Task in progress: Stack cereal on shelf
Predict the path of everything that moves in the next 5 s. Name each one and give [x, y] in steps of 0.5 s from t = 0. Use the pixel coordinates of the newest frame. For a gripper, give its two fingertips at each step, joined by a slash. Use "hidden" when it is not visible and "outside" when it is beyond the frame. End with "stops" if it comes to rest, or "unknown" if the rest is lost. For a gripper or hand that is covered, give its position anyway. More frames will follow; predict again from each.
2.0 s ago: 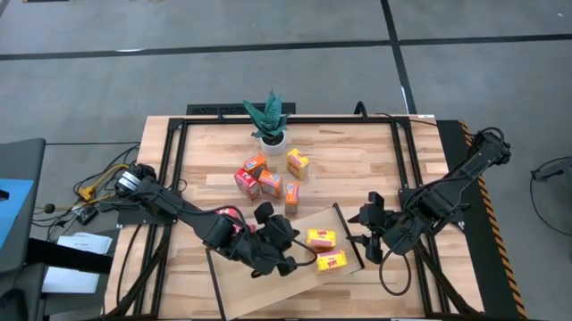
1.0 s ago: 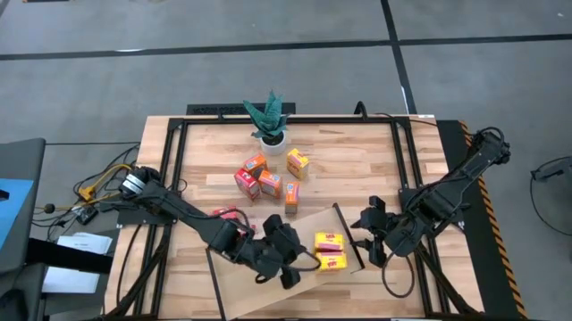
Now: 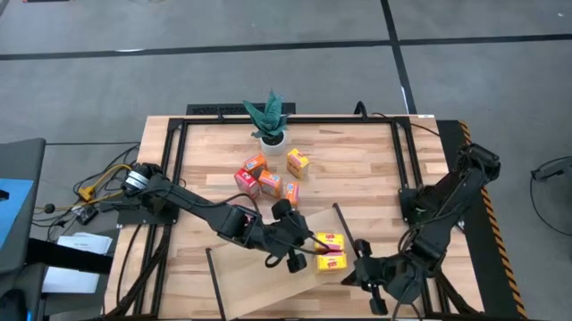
robot's left gripper: [313, 233]/[313, 233] [314, 237]/[314, 237] [314, 243]/[314, 243] [313, 245]/[313, 245] [303, 252]/[303, 252] [311, 255]/[311, 255] [318, 259]/[318, 259] [301, 237]/[301, 237] [299, 178]/[299, 190] [302, 151]/[299, 169] [303, 155]/[300, 170]
robot's right gripper: [344, 284]/[343, 283] [338, 274]/[338, 271] [339, 271]/[339, 270] [340, 267]/[340, 267] [348, 268]/[347, 267] [351, 263]/[350, 261] [351, 261]/[351, 260] [358, 255]/[358, 254] [355, 247]/[356, 239] [360, 242]/[362, 228] [364, 233]/[366, 220]

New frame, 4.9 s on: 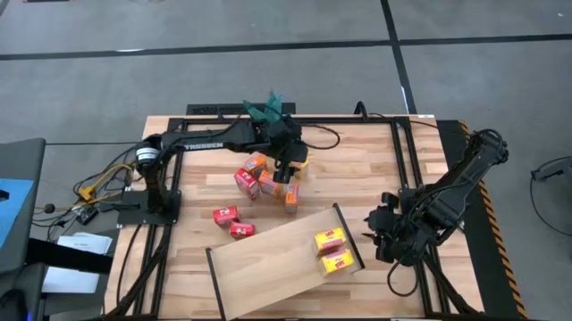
yellow cereal box: [298, 164] [298, 164] [298, 164] hidden [298, 164] [298, 165] [301, 166] [305, 166] [306, 186] [309, 220] [311, 227]
robot's left gripper: [303, 153]/[300, 169] [303, 151]/[300, 166] [303, 158]/[299, 172] [305, 156]/[300, 170] [305, 157]/[300, 170] [301, 161]/[297, 171] [301, 164]/[299, 171] [308, 153]/[308, 161] [299, 171]/[300, 180] [300, 202]/[301, 212] [299, 209]/[301, 218]

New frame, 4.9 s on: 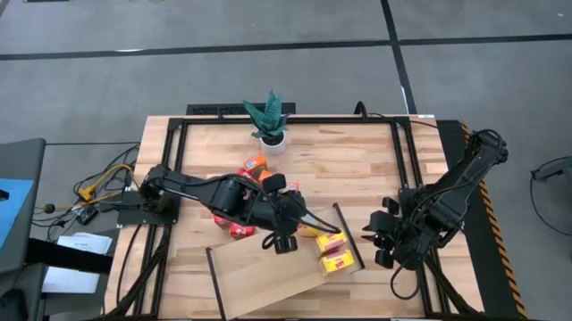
yellow cereal box: [311, 226] [313, 228] [314, 229] [316, 230] [318, 231] [318, 230] [319, 230] stops
robot's left gripper: [299, 208]/[301, 218] [300, 209]/[301, 219] [300, 210]/[302, 220] [302, 211]/[305, 226] [306, 211]/[309, 226] [296, 215]/[298, 229] [305, 232]/[305, 239] [309, 231]/[309, 234] [289, 198]/[291, 204] [283, 163]/[296, 182] [282, 169]/[299, 184]

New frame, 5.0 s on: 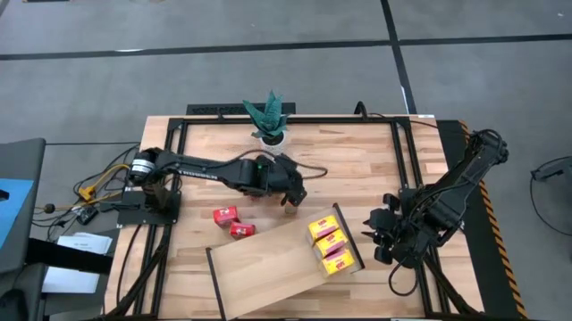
orange cereal box: [291, 197] hidden hidden hidden hidden hidden hidden [283, 226] [289, 267] [299, 271] [305, 274]
robot's left gripper: [282, 169]/[299, 184] [281, 175]/[300, 188] [286, 184]/[303, 198] [287, 188]/[300, 197] [288, 190]/[296, 196] [287, 186]/[294, 192] [281, 179]/[288, 186] [281, 219]/[286, 229] [291, 256]/[294, 268] [303, 262]/[308, 274] [306, 265]/[310, 277]

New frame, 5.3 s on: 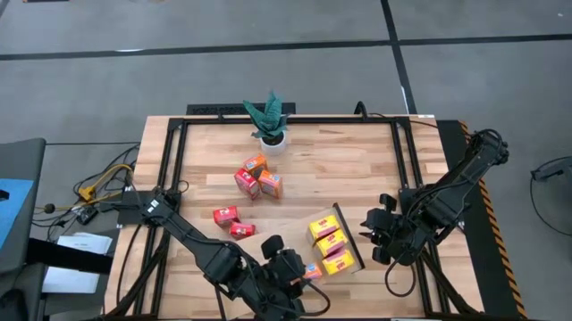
robot's left gripper: [306, 268]/[310, 280] [306, 270]/[310, 282] [306, 266]/[311, 281] [306, 266]/[312, 283] [307, 264]/[314, 283] [308, 263]/[317, 290] [275, 233]/[286, 257] [266, 178]/[276, 201] [278, 169]/[276, 192] [282, 165]/[278, 185] [278, 171]/[274, 189]
robot's right gripper: [360, 233]/[361, 224] [359, 233]/[361, 225] [359, 234]/[361, 224] [359, 235]/[361, 224] [359, 235]/[360, 224] [359, 235]/[360, 224] [359, 236]/[360, 224] [358, 235]/[360, 224] [357, 232]/[359, 222] [353, 224]/[356, 213] [351, 219]/[354, 207]

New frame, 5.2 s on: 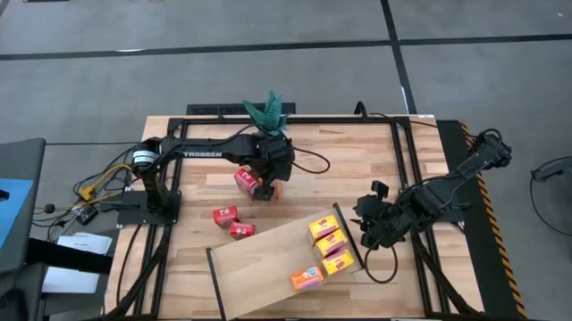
orange cereal box: [270, 185] [270, 185] [270, 185] [270, 185] [271, 183] [265, 195] [263, 223] [263, 255] [270, 252] [277, 250] [284, 247]
robot's left gripper: [277, 172]/[273, 190] [274, 174]/[272, 192] [274, 171]/[271, 188] [274, 178]/[272, 188] [272, 178]/[272, 187] [256, 182]/[259, 191] [259, 228]/[256, 238] [253, 239]/[251, 247] [262, 230]/[262, 239] [271, 232]/[272, 240] [281, 236]/[282, 243]

